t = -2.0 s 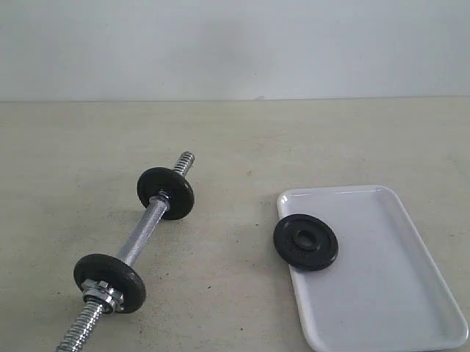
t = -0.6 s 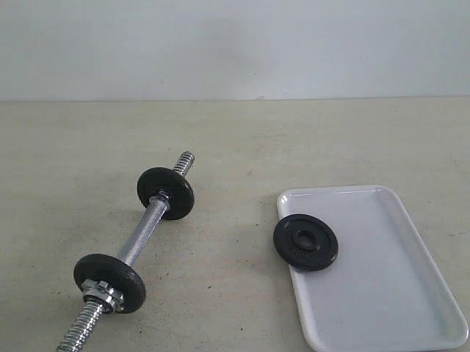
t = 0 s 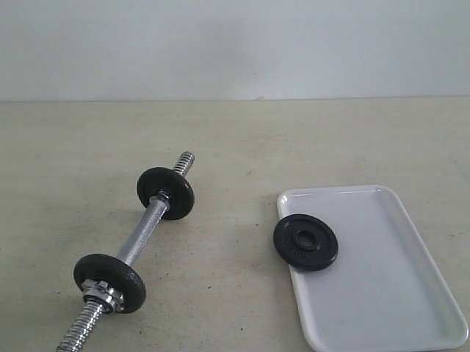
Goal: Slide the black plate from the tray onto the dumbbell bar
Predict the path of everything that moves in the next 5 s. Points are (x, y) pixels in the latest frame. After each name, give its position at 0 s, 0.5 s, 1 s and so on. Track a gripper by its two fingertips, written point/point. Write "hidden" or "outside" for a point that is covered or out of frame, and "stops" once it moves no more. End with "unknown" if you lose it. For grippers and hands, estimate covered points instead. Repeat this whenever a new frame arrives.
robot's left gripper: outside outside outside outside outside outside outside outside outside outside (41, 195)/(43, 196)
robot's right gripper: outside outside outside outside outside outside outside outside outside (466, 198)/(467, 198) (462, 185)/(462, 185)

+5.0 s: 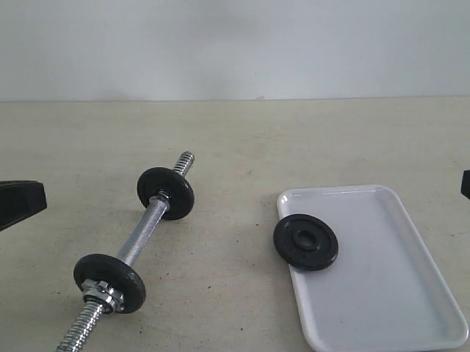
chrome dumbbell bar with black plates: (134, 245) (134, 245) (134, 245) (134, 245) (134, 245) (134, 245) (134, 245) (134, 245) (136, 251) (150, 252) (140, 257)
robot's left gripper: (41, 195)/(43, 196) (36, 185)/(38, 186) (54, 215)/(56, 216) (59, 187)/(61, 186) (95, 181)/(98, 181) (118, 193)/(121, 193) (135, 217)/(137, 217) (139, 221)/(142, 221) (122, 221)/(150, 231) (124, 231)/(155, 238) (139, 250)/(170, 258)
robot's right gripper: (462, 185)/(462, 185) (457, 195)/(457, 194) (424, 216)/(424, 216) (400, 233)/(400, 232) (383, 260)/(383, 260) (377, 260)/(377, 260) (377, 257)/(377, 257) stops

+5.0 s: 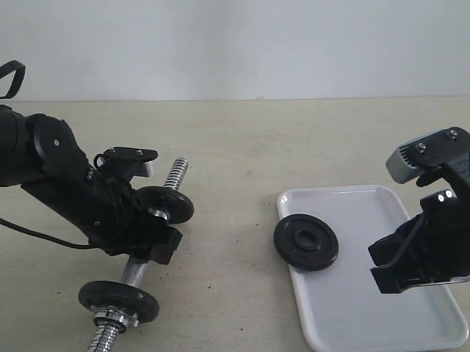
chrome dumbbell bar with black plates: (140, 257) (135, 257) (128, 256) (123, 254) (122, 253) (121, 254) (117, 262) (116, 264) stops
robot's left gripper: (139, 250)/(170, 258) (148, 251)/(164, 256) (147, 252)/(160, 258) (142, 248)/(151, 259) (141, 249)/(151, 261) (141, 251)/(150, 263) (137, 259)/(146, 271) (136, 260)/(145, 272) (135, 263)/(143, 276) stops
robot's right gripper: (374, 255)/(374, 255) (374, 255)/(374, 255) (374, 249)/(375, 249) (356, 243)/(356, 242) (293, 236)/(317, 208) (284, 231)/(325, 184) (282, 231)/(329, 184) (283, 265)/(327, 221) (277, 258)/(322, 215) (280, 263)/(323, 219) (282, 271)/(325, 228)

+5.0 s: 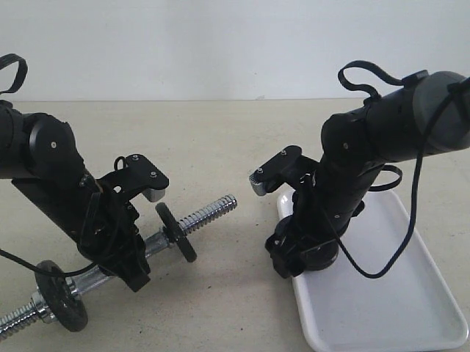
black weight plate: (305, 242) (305, 244) (305, 244) (303, 247) (300, 247) (300, 242) (299, 219) (281, 194) (280, 180) (284, 169) (289, 158)
chrome dumbbell bar with black plates: (115, 266) (115, 266) (115, 266) (115, 266) (115, 268) (115, 267) (116, 265) (121, 263) (126, 258) (132, 253) (137, 248)
robot's left gripper: (135, 264)/(143, 276) (135, 264)/(143, 276) (135, 264)/(143, 276) (134, 264)/(143, 277) (134, 266)/(142, 278) (134, 265)/(142, 278) (135, 263)/(142, 276) (139, 257)/(146, 270) (157, 255)/(163, 269) (159, 238)/(165, 253) (159, 237)/(165, 252)
robot's right gripper: (282, 271)/(325, 228) (275, 268)/(320, 228) (274, 268)/(320, 228) (277, 265)/(317, 231) (273, 263)/(314, 231) (277, 269)/(314, 232) (280, 242)/(311, 196) (259, 213)/(281, 177) (259, 220)/(263, 179) (262, 200)/(264, 159) (276, 170)/(283, 137)

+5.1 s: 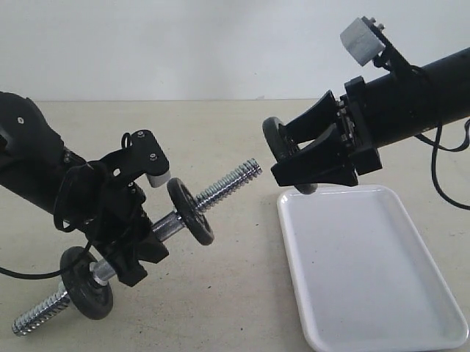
black weight plate: (289, 155) (289, 155) (287, 152) (284, 157) (279, 159) (275, 155) (273, 153) (270, 149) (271, 153) (272, 156) (269, 148)
chrome dumbbell bar with black plates: (138, 247) (139, 241) (141, 239) (145, 243) (146, 243) (145, 242) (145, 242) (145, 243) (145, 238) (144, 233) (144, 229)
robot's left gripper: (159, 238)/(165, 252) (159, 235)/(164, 250) (161, 230)/(166, 245) (168, 236)/(171, 253) (168, 234)/(171, 251) (167, 233)/(171, 250) (167, 233)/(171, 250) (167, 234)/(171, 251) (167, 232)/(171, 249) (166, 222)/(172, 237) (164, 219)/(170, 234)
robot's right gripper: (276, 171)/(283, 137) (275, 171)/(282, 138) (273, 167)/(282, 138) (268, 170)/(278, 145) (260, 169)/(271, 145) (257, 164)/(269, 142) (257, 164)/(269, 141) (252, 156)/(266, 135) (253, 159)/(268, 139) (254, 164)/(268, 144) (251, 156)/(265, 135)

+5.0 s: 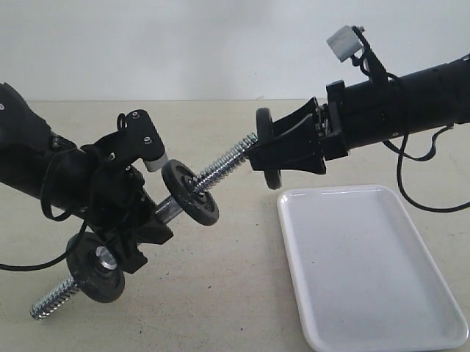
black weight plate: (269, 148) (269, 147) (265, 158) (252, 170) (231, 185) (229, 186) (228, 183) (208, 195) (203, 197) (208, 196) (215, 194)
chrome dumbbell bar with black plates: (144, 229) (142, 236) (140, 239) (140, 242) (142, 241) (142, 241) (143, 238) (143, 238) (144, 241) (149, 240) (156, 237)
robot's left gripper: (164, 219)/(170, 234) (162, 227)/(166, 243) (159, 230)/(163, 246) (159, 232)/(163, 249) (161, 231)/(164, 248) (161, 231)/(164, 249) (162, 229)/(165, 246) (164, 225)/(169, 240) (161, 227)/(173, 242) (160, 228)/(177, 242) (166, 225)/(185, 239)
robot's right gripper: (251, 156)/(265, 135) (252, 153)/(265, 133) (246, 167)/(260, 146) (232, 180)/(247, 155) (208, 198)/(226, 169) (206, 197)/(227, 171) (204, 194)/(227, 169) (189, 177)/(219, 155) (214, 150)/(223, 147) (218, 161)/(227, 157) (229, 152)/(238, 146)

